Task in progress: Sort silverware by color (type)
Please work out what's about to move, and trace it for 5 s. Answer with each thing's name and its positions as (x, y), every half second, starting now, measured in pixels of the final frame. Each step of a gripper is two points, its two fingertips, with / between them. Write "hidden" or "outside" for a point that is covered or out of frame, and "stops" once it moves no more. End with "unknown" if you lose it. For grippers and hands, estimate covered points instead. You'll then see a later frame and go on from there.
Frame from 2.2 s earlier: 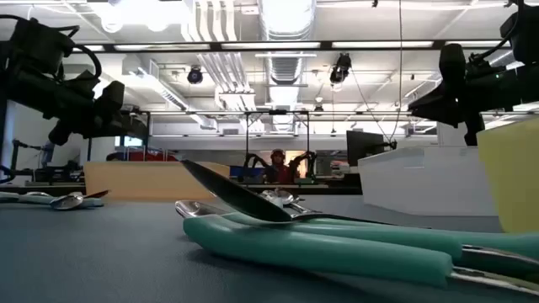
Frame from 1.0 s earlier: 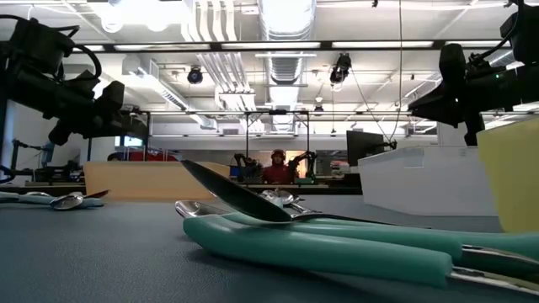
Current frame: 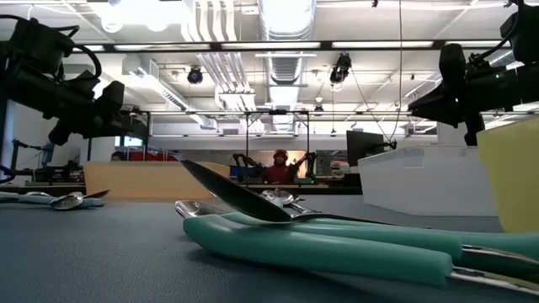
robot's right gripper: (410, 117)/(413, 121) (410, 117)/(413, 121) (410, 117)/(413, 121) (410, 117)/(413, 121) (406, 112)/(408, 116) (438, 137)/(443, 138) (426, 166)/(434, 165) (435, 189)/(448, 187) (446, 204)/(454, 201) (431, 177)/(434, 177) (428, 121)/(429, 123)

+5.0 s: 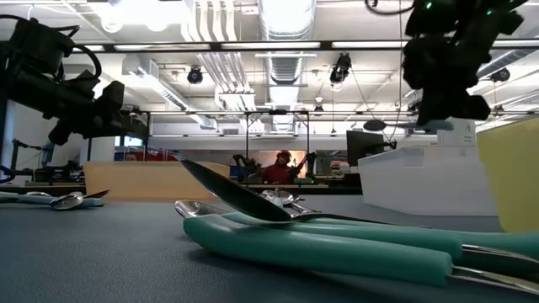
blue-handled spoon: (409, 125) (438, 132) hidden hidden hidden hidden hidden hidden hidden hidden hidden
black utensil: hidden hidden hidden hidden hidden hidden (410, 96) (466, 52) hidden hidden hidden
robot's right gripper: (424, 123)/(426, 125) (473, 136)/(472, 141) (419, 135)/(425, 136) (418, 179)/(424, 177) (397, 196)/(401, 193) (398, 192)/(398, 191) (385, 136)/(385, 136) (454, 36)/(454, 36) outside outside (470, 98)/(471, 101)

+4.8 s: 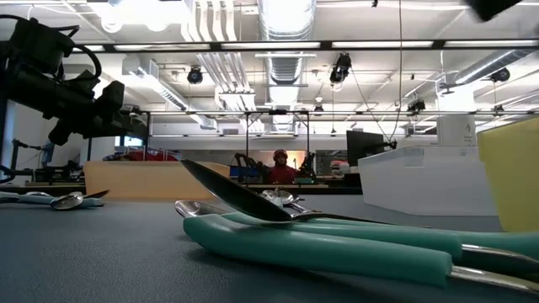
black utensil: hidden hidden hidden hidden hidden hidden (420, 98) (505, 46) (531, 88) hidden hidden
robot's right gripper: outside (427, 117)/(433, 116) (437, 158)/(450, 157) (437, 191)/(446, 189) (443, 203)/(445, 202) (419, 169)/(419, 169) (413, 97)/(413, 97) outside outside outside outside

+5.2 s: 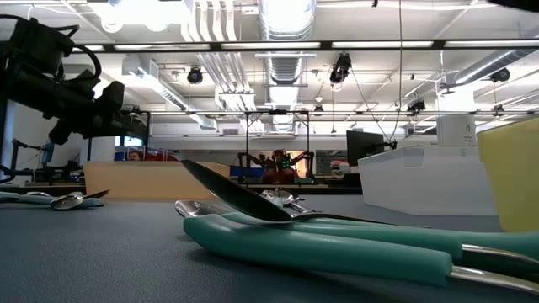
blue-handled spoon: (69, 200) (69, 200) (69, 200) (69, 200) (69, 200) (69, 200) (69, 200) (69, 200) (69, 200) (69, 200) (88, 191)
robot's left gripper: (127, 134)/(133, 130) (141, 132)/(144, 125) (144, 99)/(148, 91) (147, 97)/(150, 88) (84, 156)/(88, 154) (30, 165)/(32, 166) (73, 171)/(77, 169) (68, 185)/(85, 186) (73, 191)/(95, 193) (50, 201)/(80, 203) (79, 206)/(86, 206)
robot's right gripper: outside (380, 16)/(384, 24) (374, 28)/(377, 35) (374, 28)/(377, 35) (380, 31)/(383, 38) (380, 31)/(383, 38) (382, 28)/(386, 40) (383, 30)/(387, 43) (387, 41)/(391, 54) (392, 47)/(396, 58) (397, 52)/(400, 63)

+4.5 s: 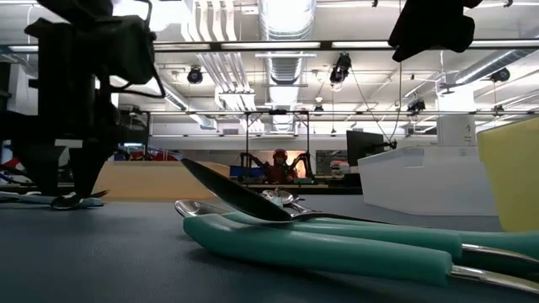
blue-handled spoon: (69, 200) (88, 191) (126, 167) (193, 122) (260, 77) (298, 51) (304, 51) (378, 82) (452, 111) hidden hidden
green-handled utensil: (51, 200) (56, 200) (60, 199) (62, 199) stops
robot's left gripper: (50, 201)/(80, 203) (79, 206)/(86, 206) (154, 156)/(155, 156) (272, 64)/(272, 64) (283, 59)/(284, 59) (302, 53)/(303, 52) (308, 53)/(309, 51) (303, 59)/(306, 52) (280, 85)/(284, 76) (259, 136)/(265, 131) (272, 165)/(282, 158)
robot's right gripper: (392, 47)/(396, 58) (397, 52)/(400, 63) (383, 52)/(390, 62) (329, 35)/(339, 48) (306, 41)/(315, 53) (298, 41)/(307, 53) (303, 44)/(304, 45) (347, 61)/(348, 61) (423, 109)/(425, 110) (421, 107)/(432, 111) (433, 106)/(434, 109)

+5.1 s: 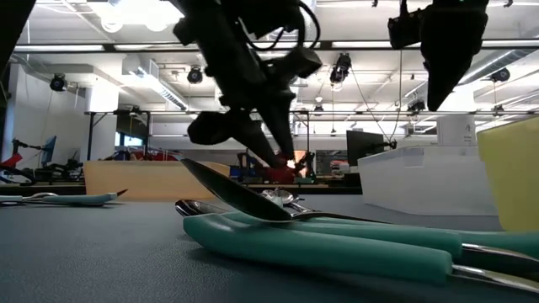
green-handled spoon: (273, 199) (273, 199) (273, 199) (264, 201) (256, 202) (251, 166) (218, 132) (159, 136) hidden hidden hidden
robot's left gripper: (280, 166)/(291, 159) (269, 183)/(281, 184) (268, 194)/(280, 197) (247, 191)/(259, 195) (239, 228)/(251, 232) (252, 165)/(255, 166) (203, 128)/(205, 129) (163, 136)/(166, 137) (165, 143)/(167, 145) (184, 145)/(188, 145) (143, 143)/(146, 141)
robot's right gripper: (431, 106)/(432, 108) (430, 107)/(428, 108) (431, 108)/(428, 109) (428, 109)/(426, 109) (428, 109)/(426, 109) (428, 109)/(426, 109) (424, 108)/(426, 110) (397, 102)/(405, 105) (388, 99)/(397, 102) (389, 99)/(395, 101) (398, 111)/(403, 112)

